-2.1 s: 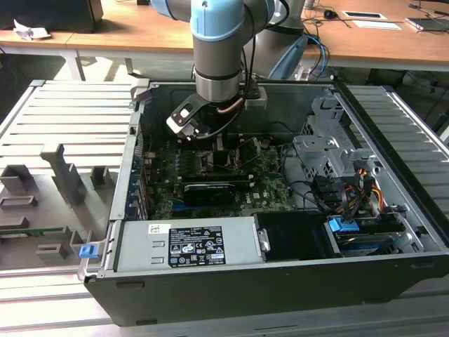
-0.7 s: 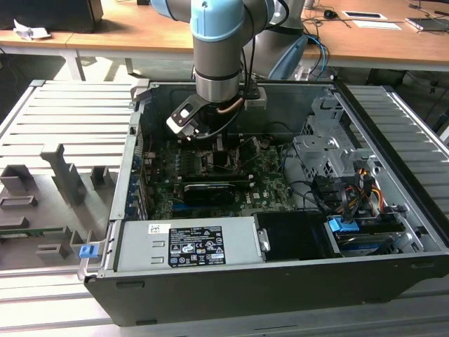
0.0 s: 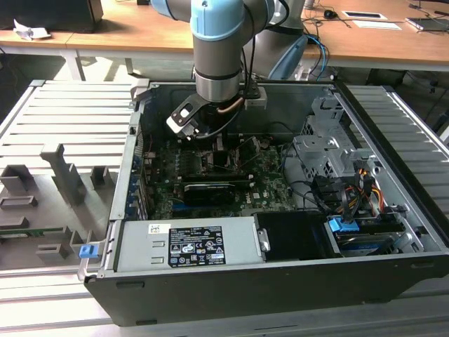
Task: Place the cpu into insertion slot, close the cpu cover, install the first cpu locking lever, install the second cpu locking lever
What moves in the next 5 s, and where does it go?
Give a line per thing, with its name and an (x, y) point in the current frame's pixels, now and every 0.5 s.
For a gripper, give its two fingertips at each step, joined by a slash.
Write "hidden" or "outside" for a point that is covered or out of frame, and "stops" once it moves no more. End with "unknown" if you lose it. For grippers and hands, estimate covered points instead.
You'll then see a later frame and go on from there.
gripper: (219, 172)/(217, 157) (219, 172)/(217, 158) (219, 173)/(217, 158) (219, 173)/(217, 158) (219, 171)/(217, 154) (219, 168)/(217, 151) (218, 164)/(217, 154) (217, 158)/(217, 158) stops

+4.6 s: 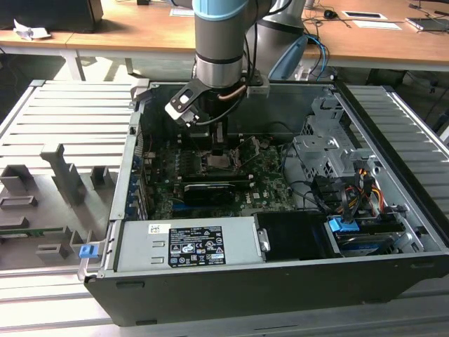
gripper: (217, 157)/(217, 157) (217, 156)/(217, 156) (217, 156)/(217, 156) (223, 156)/(223, 156) (223, 155)/(223, 155) (224, 152)/(224, 152) (224, 150)/(224, 150) (227, 150)/(227, 150) (227, 149)/(227, 149) stops

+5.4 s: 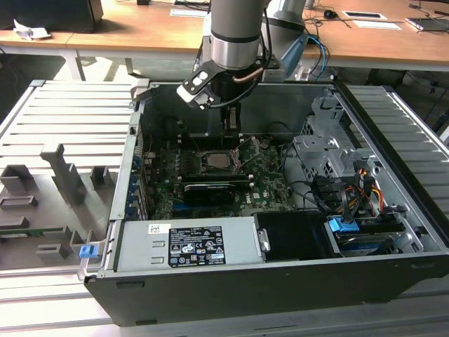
gripper: (227, 146)/(227, 145) (227, 145)/(227, 145) (227, 145)/(227, 145) (227, 144)/(227, 144) (227, 143)/(227, 142) (227, 142)/(227, 142) (228, 141)/(228, 140) (228, 140)/(228, 139) (228, 138)/(228, 138) (231, 138)/(231, 138) (234, 138)/(234, 138)

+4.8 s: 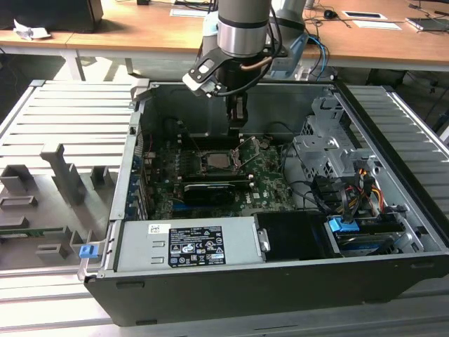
gripper: (232, 138)/(232, 138) (235, 138)/(235, 138) (238, 138)/(238, 138) (241, 138)/(241, 138) (242, 138)/(242, 138) (243, 138)/(243, 138) (245, 138)/(245, 138) (248, 139)/(248, 138) (250, 140)/(250, 140) stops

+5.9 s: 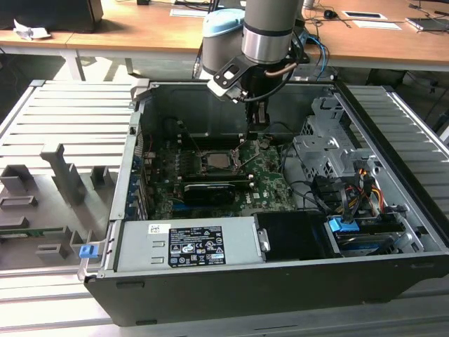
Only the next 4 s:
gripper: (251, 141)/(251, 141) (252, 141)/(252, 141) (255, 141)/(255, 141) (258, 142)/(258, 141) stops

